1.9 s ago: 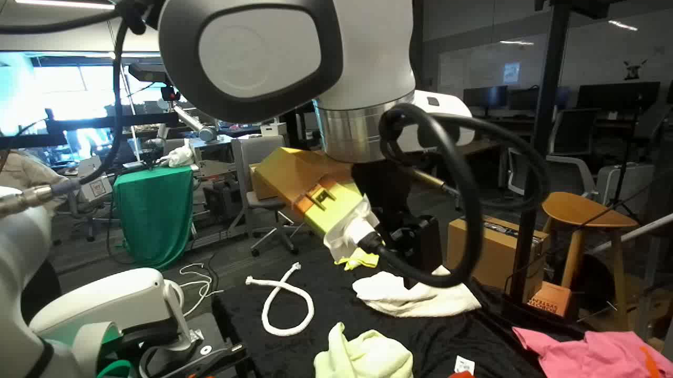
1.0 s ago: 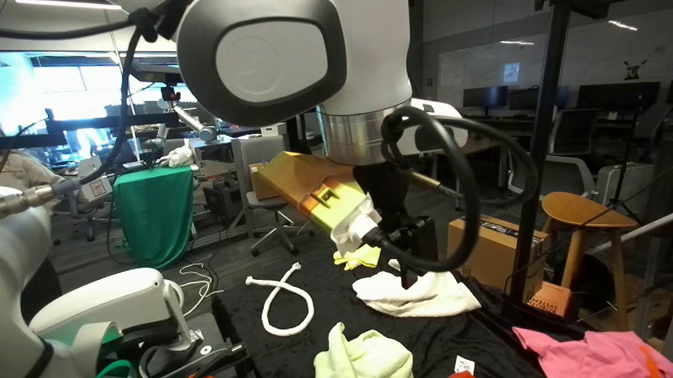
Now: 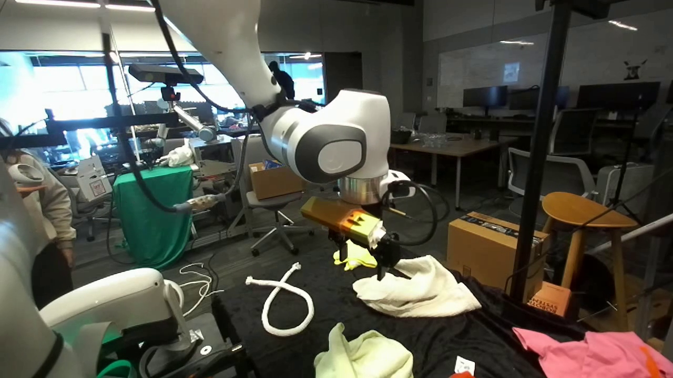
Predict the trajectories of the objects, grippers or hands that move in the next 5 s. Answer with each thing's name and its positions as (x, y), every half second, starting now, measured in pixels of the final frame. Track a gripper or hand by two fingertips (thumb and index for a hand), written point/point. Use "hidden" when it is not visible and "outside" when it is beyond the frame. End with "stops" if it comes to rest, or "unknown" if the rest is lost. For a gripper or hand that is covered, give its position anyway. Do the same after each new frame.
human hand on the left: (37, 184)/(43, 189) outside outside outside (68, 170)/(71, 176) (66, 173)/(70, 180) outside outside outside outside outside
human hand on the right: (65, 261)/(70, 268) outside outside outside (37, 258)/(42, 265) (37, 255)/(42, 260) outside outside outside outside outside
gripper: (381, 277)/(345, 260) (360, 299)/(328, 281) (340, 307)/(308, 292) (319, 297)/(287, 289) (295, 280)/(263, 280) (294, 277)/(265, 286) (297, 285)/(273, 300) (290, 282)/(272, 300) (276, 275)/(259, 294) (269, 275)/(253, 293) (271, 273)/(256, 290)

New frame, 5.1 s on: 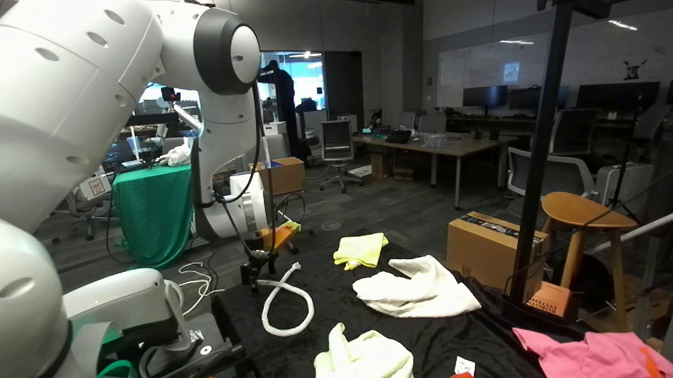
white rope: (285, 302) (285, 302) (286, 301) (287, 301) (290, 299) (298, 295) (304, 289) (310, 275) (326, 255) (358, 241) (370, 259)
gripper: (272, 272)/(256, 290) (273, 271)/(258, 288) (271, 276)/(265, 284) (270, 278)/(268, 280) (285, 269)/(283, 271) (307, 256)/(304, 258) (322, 241)/(319, 242) (336, 220)/(332, 220) (361, 189)/(357, 189) (394, 154)/(390, 153) (407, 164)/(402, 163)

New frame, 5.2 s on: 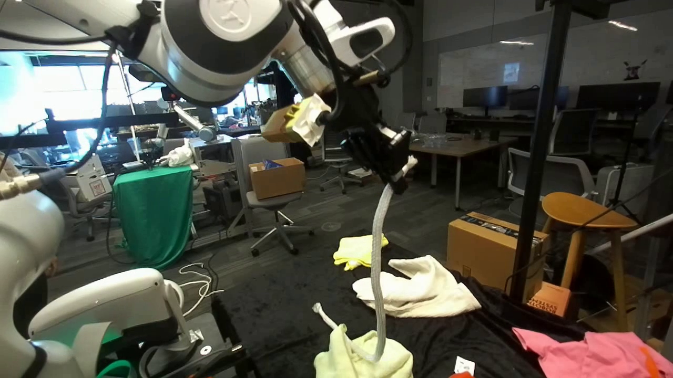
white rope: (371, 273) (351, 322) (343, 331) (337, 337) (343, 339) (346, 346) stops
human hand on the left: outside outside outside (47, 180)/(58, 185) outside outside outside outside (87, 159)/(98, 165) (116, 157)/(127, 164) (120, 171)/(133, 175)
human hand on the right: (48, 269)/(52, 276) outside outside outside outside (43, 267)/(47, 275) (46, 264)/(51, 272) (50, 262)/(55, 269) (58, 265)/(63, 272) (72, 259)/(77, 266) (82, 250)/(86, 258)
gripper: (403, 189)/(399, 188) (378, 267)/(373, 266) (352, 305)/(347, 305) (349, 292)/(345, 292) (362, 293)/(358, 293) (382, 322)/(378, 320) (401, 329)/(384, 321) (402, 299)/(372, 289) (366, 268)/(338, 265) (351, 229)/(323, 234) (346, 213)/(321, 218)

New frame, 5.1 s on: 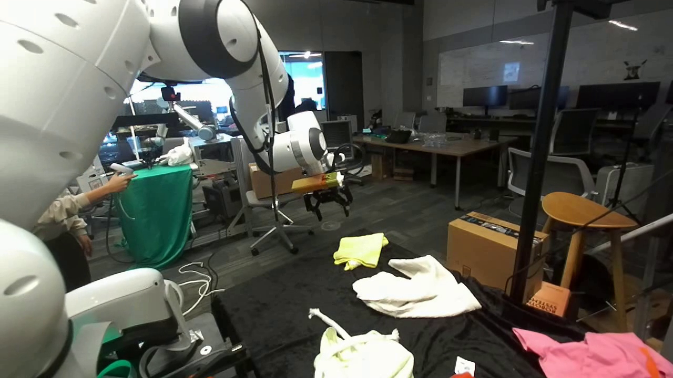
human hand on the left: (121, 173)/(134, 176) (122, 184)/(136, 186) (126, 189)/(136, 190) outside outside outside outside outside outside outside outside
gripper: (347, 214)/(322, 219) (353, 230)/(329, 232) (357, 241)/(334, 241) (359, 243)/(337, 243) (363, 244)/(341, 244) (365, 247)/(343, 247) (363, 249)/(348, 249) (359, 248)/(355, 248) (358, 248)/(355, 248) (355, 249)/(351, 249) (351, 240)/(347, 240)

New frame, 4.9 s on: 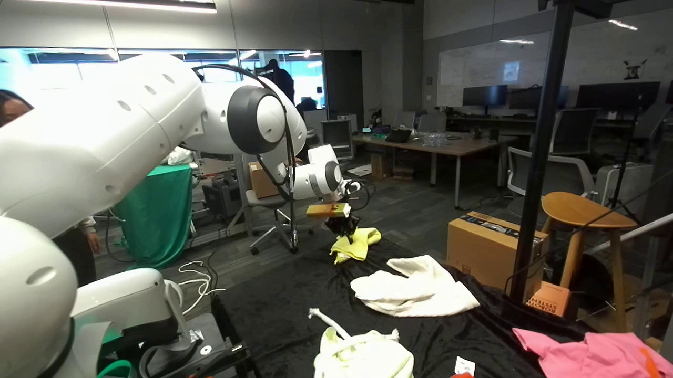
gripper: (351, 242)/(348, 242) (351, 239)/(348, 239) (358, 241)/(346, 240) (362, 237)/(341, 237) (362, 241)/(341, 240) (362, 245)/(340, 245) (360, 245)/(338, 245) (358, 247)/(336, 247) stops

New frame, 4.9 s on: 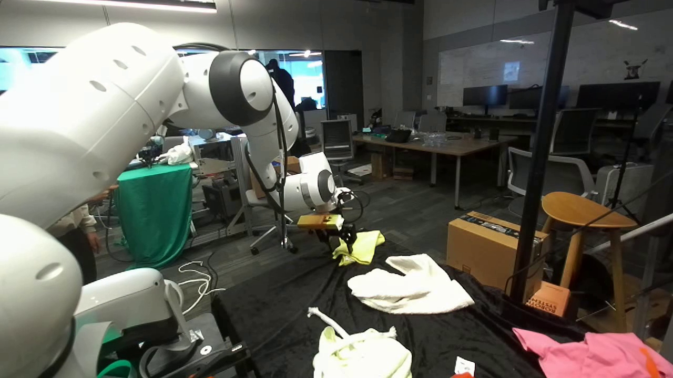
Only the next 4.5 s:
yellow cloth: (359, 248) (360, 248) (359, 245) (357, 242) (357, 241) (364, 252) (370, 269) (367, 315) (366, 348) (364, 348)
gripper: (351, 250)/(334, 250) (346, 251)/(342, 251) (345, 250)/(344, 250) (348, 237)/(346, 237) (355, 216)/(354, 216) (366, 205)/(364, 205) (364, 233)/(362, 232) (363, 283)/(362, 282) (361, 326)/(359, 324) (376, 331)/(357, 316)

